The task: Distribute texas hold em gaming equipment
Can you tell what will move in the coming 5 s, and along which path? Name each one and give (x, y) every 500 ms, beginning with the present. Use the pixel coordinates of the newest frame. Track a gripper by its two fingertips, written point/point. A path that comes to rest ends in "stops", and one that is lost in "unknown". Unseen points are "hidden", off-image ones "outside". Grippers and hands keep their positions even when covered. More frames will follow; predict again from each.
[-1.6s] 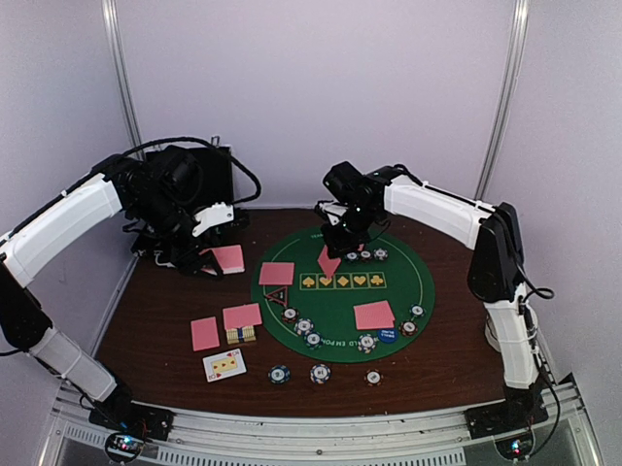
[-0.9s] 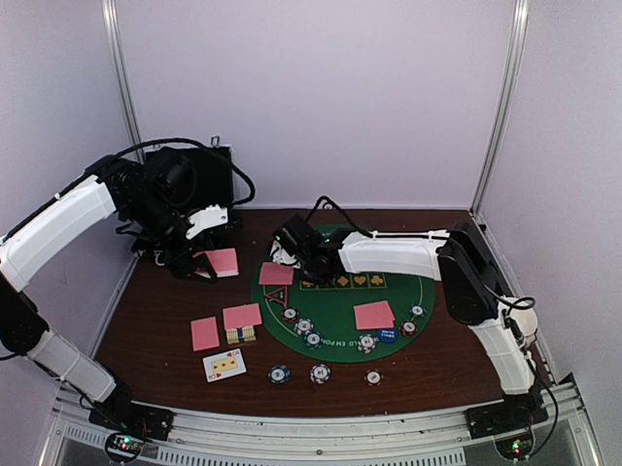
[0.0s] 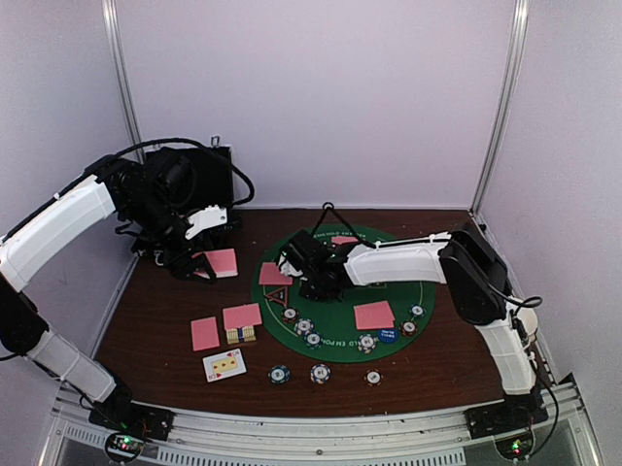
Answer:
red-backed black number card: (216, 260) (215, 260) (215, 259) (216, 258) (216, 258) (216, 258) (217, 259) (224, 259) (229, 259) (237, 257) (268, 247)
robot's right gripper: (314, 285)/(325, 250) (319, 221)/(356, 199) (280, 236)/(307, 251) (235, 250)/(253, 277) (219, 244)/(236, 271) (206, 257)/(223, 282) (208, 260)/(222, 283) (221, 257)/(234, 278) (236, 256)/(244, 268) (242, 258)/(243, 261) (268, 241)/(268, 241)

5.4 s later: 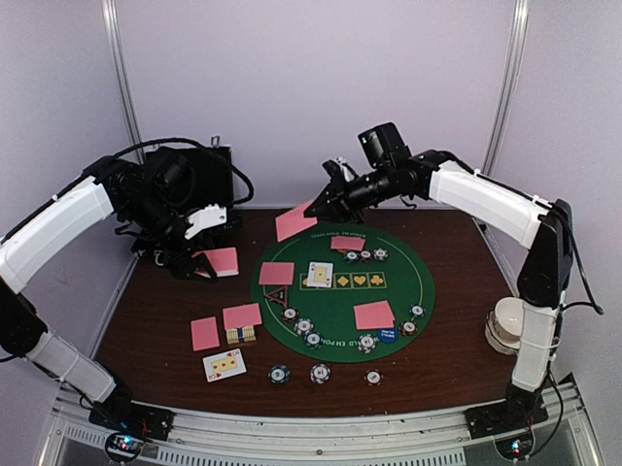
red-backed black number card: (296, 220) (339, 242) hidden hidden hidden (327, 275) stops
robot's right gripper: (304, 218)/(304, 218) (340, 246)/(340, 246) (331, 251)/(331, 251) (326, 266)/(326, 265) (327, 289)/(331, 265) (322, 247)/(349, 216) (287, 226)/(323, 229) (243, 247)/(268, 270) (217, 256)/(238, 283) (205, 255)/(222, 281) (213, 256)/(227, 278)

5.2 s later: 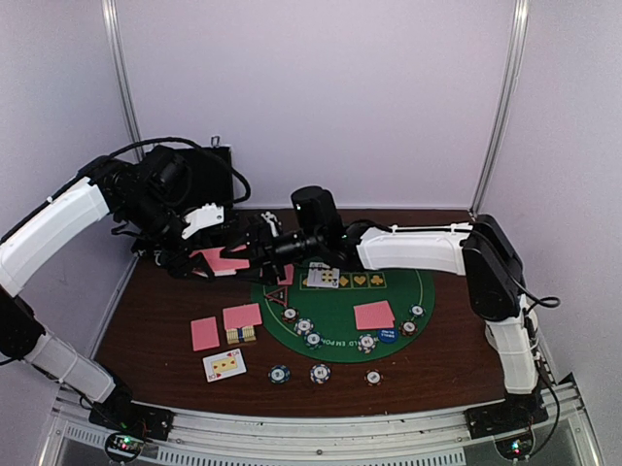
red-backed court card: (225, 258) (230, 257) (230, 257) (236, 253) (271, 238) (319, 237) (350, 241) hidden hidden hidden (339, 276)
robot's right gripper: (223, 255)/(235, 275) (230, 250)/(241, 270) (237, 253)/(242, 263) (242, 260)/(242, 260) (282, 241)/(282, 241) (330, 239)/(330, 239) (350, 249)/(350, 249) (343, 265)/(343, 265) (342, 274)/(342, 270) (339, 287)/(344, 263) (319, 225)/(355, 202)

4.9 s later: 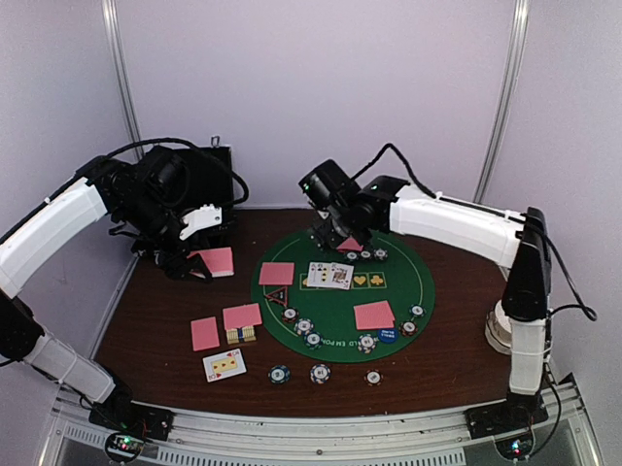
red-backed playing card: (212, 259) (212, 259) (212, 258) (212, 258) (212, 258) (218, 260) (225, 259) (227, 256) (260, 247) (324, 254) (363, 271)
robot's right gripper: (322, 235)/(355, 208) (281, 246)/(313, 259) (236, 258)/(260, 283) (217, 250)/(236, 278) (208, 259)/(225, 284) (222, 259)/(233, 276) (232, 261)/(240, 272) (235, 263)/(236, 265) (260, 253)/(260, 253) (349, 237)/(349, 237) (369, 273)/(369, 273)

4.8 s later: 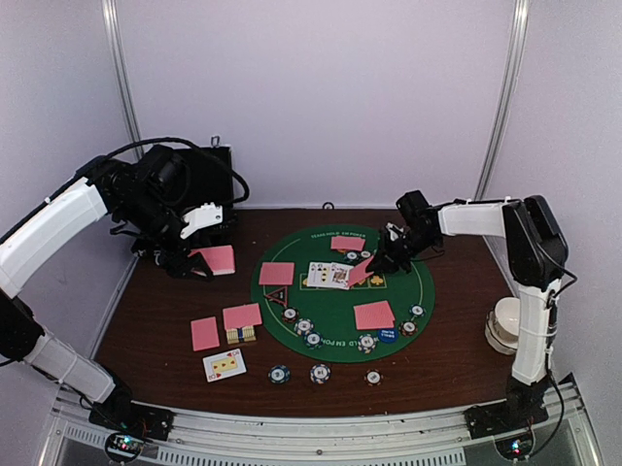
red-backed playing card: (213, 258) (213, 258) (213, 258) (213, 258) (213, 258) (213, 258) (218, 258) (229, 258) (237, 254) (300, 240) (343, 265)
robot's right gripper: (367, 270)/(367, 270) (369, 267)/(369, 267) (373, 264)/(387, 272) (300, 241)/(327, 258) (231, 251)/(255, 275) (210, 251)/(230, 275) (217, 259)/(228, 275) (234, 256)/(239, 264) (246, 254)/(246, 254) (303, 232)/(303, 232) (357, 259)/(357, 259)

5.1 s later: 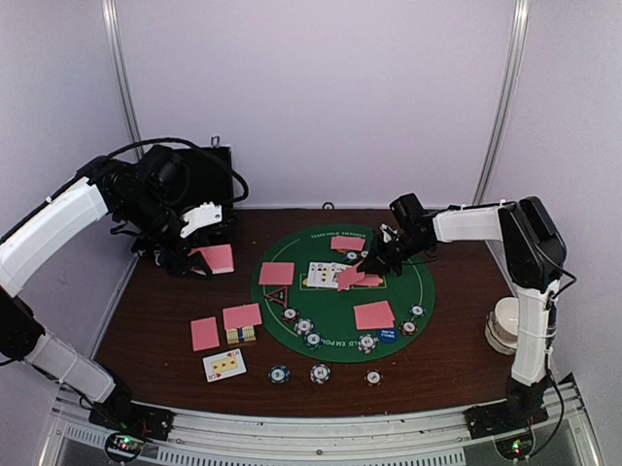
red-backed card deck: (211, 259) (210, 261) (205, 267) (196, 289) (200, 320) (204, 331) stops
robot's left gripper: (210, 252)/(211, 277) (208, 253)/(210, 278) (205, 256)/(207, 282) (193, 281)/(196, 305) (197, 310)/(199, 333) (197, 310)/(201, 342) (181, 253)/(201, 277) (168, 274)/(194, 287) (165, 263)/(193, 274) (161, 269)/(190, 278) (159, 267)/(189, 275)
robot's right gripper: (359, 269)/(359, 269) (365, 271)/(365, 271) (366, 274)/(379, 281) (368, 238)/(397, 251) (389, 243)/(420, 255) (402, 242)/(436, 250) (456, 248)/(492, 245) (468, 259)/(503, 258) (472, 250)/(507, 254) (470, 251)/(503, 253) (469, 251)/(502, 254)

